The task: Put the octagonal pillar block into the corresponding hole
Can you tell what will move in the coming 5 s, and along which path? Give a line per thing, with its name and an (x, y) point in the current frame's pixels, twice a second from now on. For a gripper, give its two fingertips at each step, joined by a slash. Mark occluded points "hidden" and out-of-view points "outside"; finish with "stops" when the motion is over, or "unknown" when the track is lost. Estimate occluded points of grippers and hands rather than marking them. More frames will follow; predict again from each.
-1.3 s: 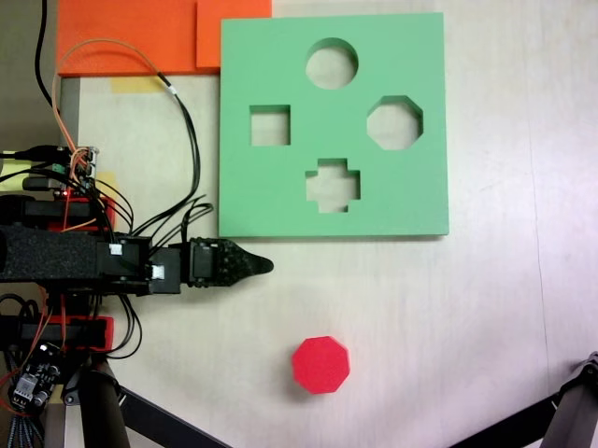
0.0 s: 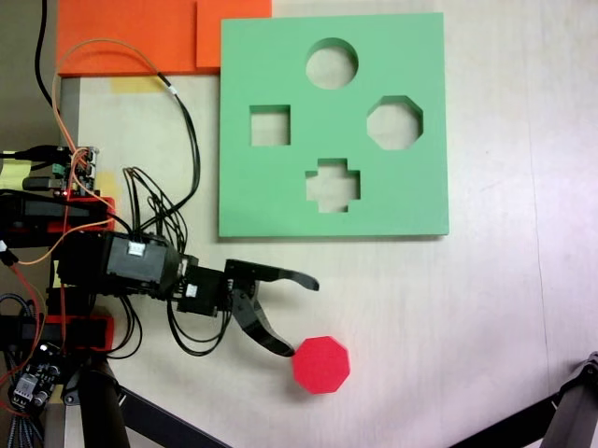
red octagonal pillar block: (320, 365) (321, 367) (322, 367) (328, 363) (341, 349) (364, 190) (382, 143) (389, 117) (397, 111) (401, 112) (397, 116)
gripper: (302, 352)/(312, 298) (288, 373)/(305, 317) (315, 400)/(335, 345) (330, 405)/(348, 358) (345, 382)/(358, 331) (390, 220)/(374, 169) (413, 169)/(391, 123) (414, 137)/(388, 95) (429, 136)/(404, 94) (432, 135)/(407, 94) (428, 141)/(398, 95)

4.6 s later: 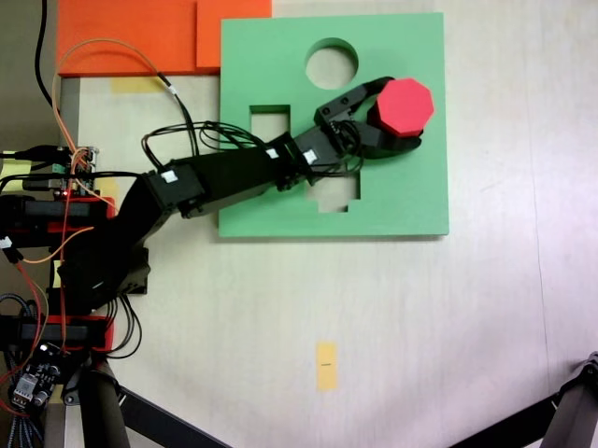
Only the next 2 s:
gripper: (432, 134)/(407, 94) (424, 141)/(393, 95) (351, 180)/(334, 167) (298, 263)/(278, 265) (271, 272)/(249, 274)

